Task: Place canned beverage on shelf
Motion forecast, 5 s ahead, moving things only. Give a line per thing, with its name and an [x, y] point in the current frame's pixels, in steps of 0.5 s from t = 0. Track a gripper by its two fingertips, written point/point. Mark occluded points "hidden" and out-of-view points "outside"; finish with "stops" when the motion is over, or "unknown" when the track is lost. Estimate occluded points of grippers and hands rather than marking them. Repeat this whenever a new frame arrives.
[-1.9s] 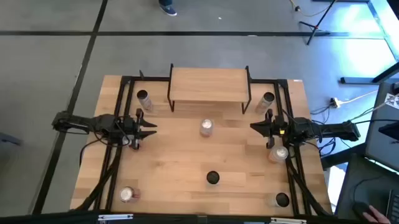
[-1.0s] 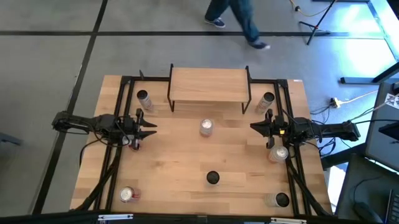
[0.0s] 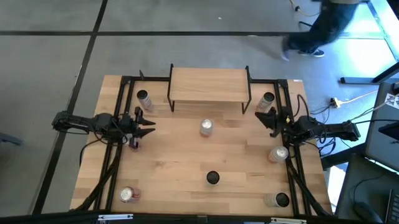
silver and red beverage can: [206, 128] [206, 128] [206, 128] [206, 128] [206, 128] [206, 129] [205, 126] [195, 118] [181, 112] stops
robot's left gripper: [156, 124]/[155, 129] [145, 104]/[145, 107] [152, 99]/[152, 103] [160, 102]/[160, 106] [160, 103]/[160, 106] [160, 103]/[160, 106] [160, 102]/[160, 105] [160, 103]/[160, 106] [166, 107]/[167, 111] [175, 108]/[179, 114] [177, 111]/[185, 115]
robot's right gripper: [256, 113]/[255, 113] [258, 110]/[258, 109] [252, 99]/[253, 99] [220, 121]/[224, 112] [205, 127]/[212, 114] [202, 129]/[209, 117] [201, 130]/[208, 118] [202, 132]/[207, 121] [201, 129]/[205, 119] [212, 123]/[217, 111] [226, 118]/[230, 107]

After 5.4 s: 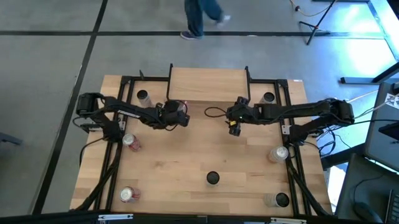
silver and red beverage can: [180, 111] [185, 129] [189, 143] [191, 149] [193, 149] [193, 150] [192, 151] [191, 151] [190, 151] [193, 144] [200, 136]
robot's left gripper: [176, 108]/[183, 111] [181, 121]/[187, 125] [181, 138]/[185, 144] [183, 146]/[186, 153] [183, 147]/[185, 155] [182, 147]/[185, 154] [182, 147]/[185, 155] [183, 147]/[185, 154] [183, 146]/[185, 154] [177, 144]/[179, 151] [191, 146]/[189, 153]
robot's right gripper: [226, 121]/[229, 110] [228, 122]/[231, 111] [221, 131]/[222, 120] [199, 152]/[196, 140] [196, 152]/[193, 140] [195, 151]/[193, 139] [196, 153]/[195, 142] [199, 158]/[196, 145] [194, 157]/[191, 144] [196, 149]/[195, 138] [203, 141]/[203, 130]

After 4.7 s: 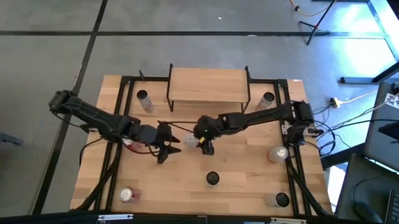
silver and red beverage can: [196, 139] [203, 133] [202, 112] [202, 97] [204, 99] [202, 93] [199, 92] [195, 91] [192, 91] [190, 90] [187, 99]
robot's left gripper: [180, 142]/[181, 150] [191, 148]/[188, 155] [187, 145]/[187, 151] [174, 109]/[177, 116] [181, 93]/[184, 99] [190, 88]/[193, 96] [191, 83]/[194, 91] [190, 82]/[193, 89] [189, 81]/[195, 91] [190, 83]/[195, 91] [189, 88]/[191, 96]
robot's right gripper: [198, 146]/[198, 136] [205, 138]/[206, 127] [200, 121]/[201, 109] [206, 100]/[211, 89] [200, 104]/[204, 92] [195, 96]/[200, 85] [191, 93]/[196, 82] [190, 95]/[195, 84] [189, 95]/[194, 84] [186, 95]/[192, 84] [196, 100]/[201, 86]

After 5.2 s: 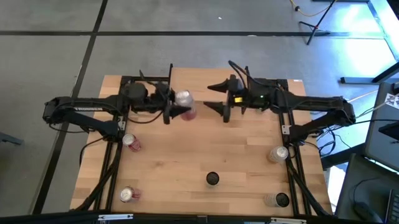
silver and red beverage can: [186, 105] [191, 120] [191, 124] [197, 116] [213, 98] [233, 82] [240, 76] stops
robot's left gripper: [190, 99]/[190, 107] [198, 117]/[196, 127] [198, 118]/[196, 128] [198, 116]/[195, 129] [194, 107]/[194, 120] [192, 103]/[195, 115] [192, 101]/[195, 114] [192, 101]/[195, 113] [193, 105]/[195, 117] [194, 115]/[193, 128] [192, 128]/[189, 144]
robot's right gripper: [204, 103]/[208, 89] [192, 124]/[192, 111] [188, 124]/[188, 113] [191, 118]/[192, 108] [210, 99]/[212, 88] [229, 80]/[236, 73] [236, 73]/[243, 68] [235, 74]/[244, 69] [237, 69]/[246, 63] [229, 87]/[235, 76] [217, 133]/[220, 122]

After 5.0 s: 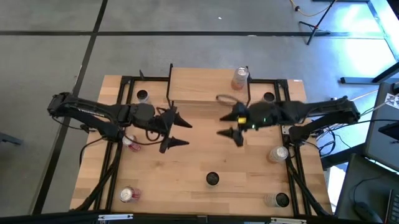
robot's left gripper: [192, 128]/[189, 144] [190, 137]/[189, 154] [191, 152]/[192, 168] [191, 153]/[193, 168] [191, 155]/[192, 170] [191, 155]/[192, 170] [191, 155]/[192, 170] [191, 155]/[192, 170] [190, 155]/[191, 170] [188, 146]/[188, 161] [177, 133]/[176, 148]
robot's right gripper: [217, 133]/[220, 122] [228, 161]/[229, 148] [272, 162]/[278, 150] [278, 154]/[287, 144] [277, 156]/[286, 147] [277, 157]/[284, 148] [273, 157]/[279, 149] [267, 162]/[276, 149] [268, 160]/[273, 150] [258, 154]/[262, 143] [244, 120]/[249, 109]

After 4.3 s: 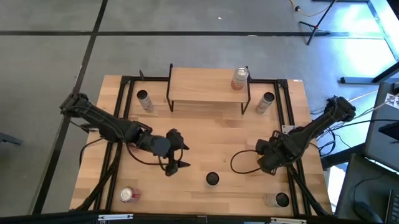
silver and orange beverage can: hidden hidden [233, 116] [228, 124] hidden [226, 132] [227, 133] [227, 133] [227, 132] [230, 119] [237, 100]
robot's left gripper: [189, 150]/[190, 165] [182, 140]/[181, 156] [176, 123]/[175, 138] [184, 124]/[185, 138] [184, 126]/[185, 140] [181, 124]/[181, 138] stops
robot's right gripper: [265, 159]/[268, 148] [249, 135]/[254, 124] [237, 111]/[243, 102] [228, 134]/[229, 124] [225, 137]/[226, 125] [228, 133]/[230, 120] [229, 132]/[234, 121] [225, 134]/[229, 122] [223, 136]/[226, 126] [223, 125]/[226, 115] [237, 100]/[239, 90]

